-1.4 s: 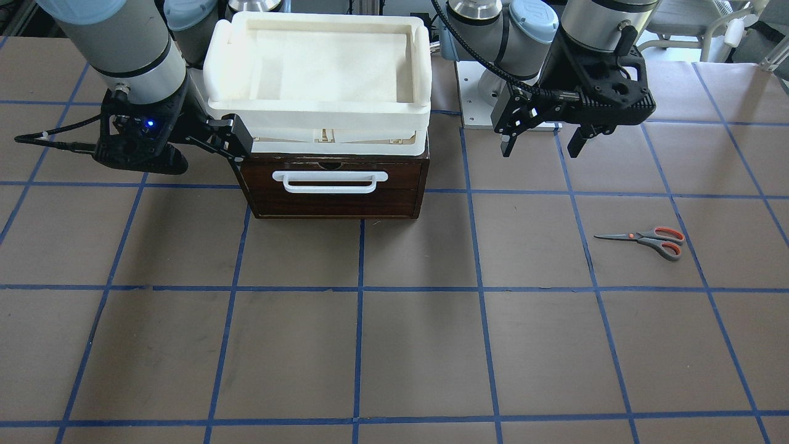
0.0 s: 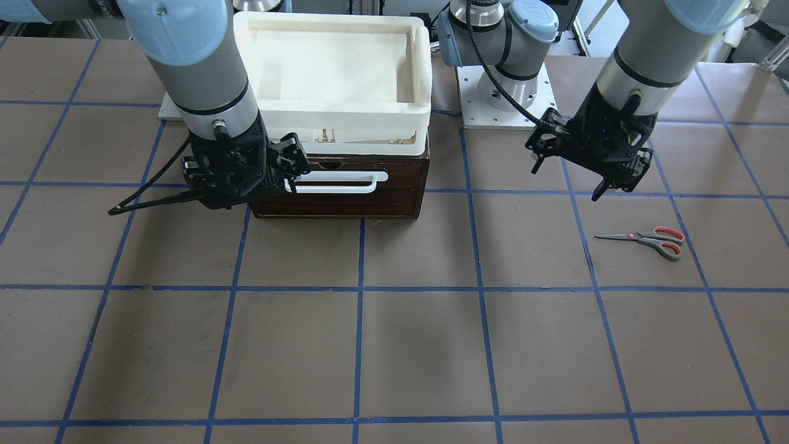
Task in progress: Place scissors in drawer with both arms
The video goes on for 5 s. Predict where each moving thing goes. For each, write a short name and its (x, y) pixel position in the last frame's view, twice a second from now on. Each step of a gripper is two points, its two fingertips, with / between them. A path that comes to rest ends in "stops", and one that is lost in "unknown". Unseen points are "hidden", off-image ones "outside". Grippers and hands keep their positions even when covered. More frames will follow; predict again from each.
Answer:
robot's left gripper: (590, 195)/(535, 171) (629, 230)/(592, 191) (650, 242)/(621, 202) (661, 262)/(642, 222) (667, 262)/(658, 224) (652, 260)/(645, 225) (654, 258)/(648, 223) (652, 258)/(645, 223) (649, 258)/(642, 224) (644, 256)/(638, 223) (642, 255)/(637, 225)
robot's right gripper: (290, 191)/(231, 205) (305, 191)/(253, 216) (320, 192)/(274, 220) (335, 194)/(304, 234) (322, 179)/(310, 226) (314, 181)/(316, 229) (329, 188)/(333, 236) (330, 179)/(330, 226) (329, 180)/(329, 227) (329, 182)/(329, 228) (327, 191)/(327, 237)

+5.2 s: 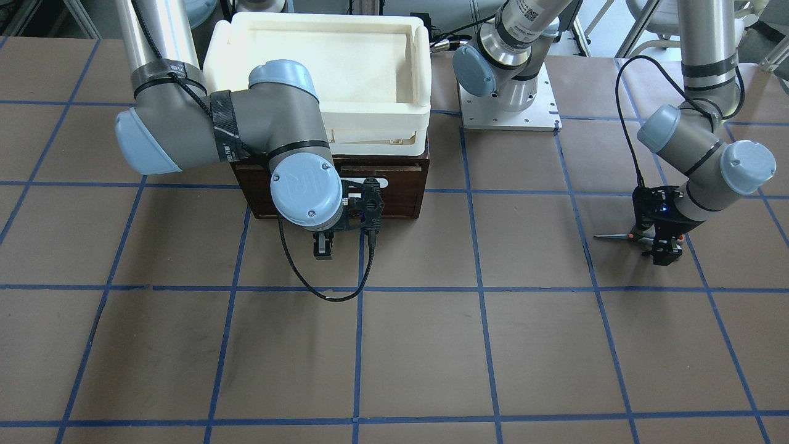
orange-handled scissors: (648, 241) (652, 241) (658, 241) (686, 238) (672, 229) (642, 219) (597, 209) (554, 206) (532, 210) (511, 215) (482, 215)
wooden drawer with white handle: (334, 170) (333, 176) (331, 182) (330, 191) (328, 199) (327, 206) (326, 214) (325, 221) (324, 226) (323, 231) (322, 235)
robot's left gripper: (643, 255)/(638, 226) (642, 250)/(640, 232) (653, 250)/(651, 237) (684, 248)/(681, 233) (689, 242)/(685, 225) (653, 230)/(647, 212) (609, 217)/(600, 197) (551, 216)/(543, 196) (522, 222)/(514, 202) (508, 226)/(501, 207) (485, 225)/(478, 205)
robot's right gripper: (326, 195)/(327, 241) (327, 208)/(329, 254) (326, 234)/(328, 282) (321, 244)/(322, 293) (316, 255)/(317, 305) (315, 271)/(317, 321) (313, 280)/(315, 332) (313, 293)/(316, 345) (308, 305)/(312, 358) (308, 311)/(311, 365) (304, 302)/(305, 358)

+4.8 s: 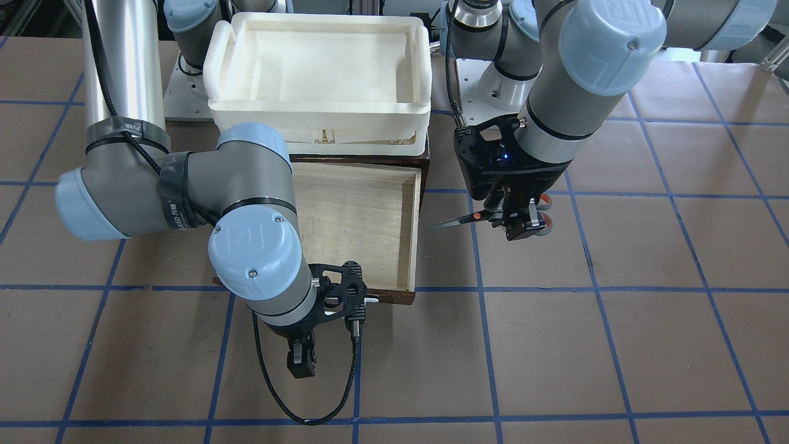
orange-handled scissors: (498, 217) (457, 211) (415, 205) (379, 203) (357, 210) (341, 211) (332, 207) (330, 217) (330, 224) (330, 229) (330, 230)
robot's left gripper: (497, 226)/(490, 207) (468, 221)/(463, 201) (422, 212)/(419, 193) (372, 210)/(370, 191) (349, 219)/(348, 201) (339, 220)/(339, 202) (330, 214)/(330, 196) (329, 213)/(329, 194) (327, 216)/(327, 185) (325, 211)/(325, 180) (360, 217)/(350, 183)
robot's right gripper: (309, 305)/(310, 360) (271, 274)/(262, 333) (197, 200)/(162, 256) (175, 172)/(122, 218) (192, 176)/(128, 208) (195, 183)/(130, 211) (196, 187)/(130, 212) (197, 189)/(131, 214) (196, 189)/(130, 214) (198, 189)/(130, 209) (212, 186)/(141, 200)

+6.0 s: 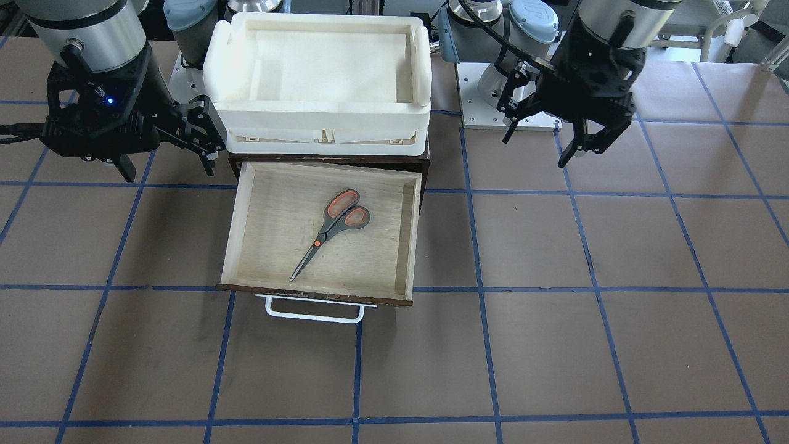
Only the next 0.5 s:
robot's left gripper: (556, 163)/(507, 142) (580, 161)/(531, 160)

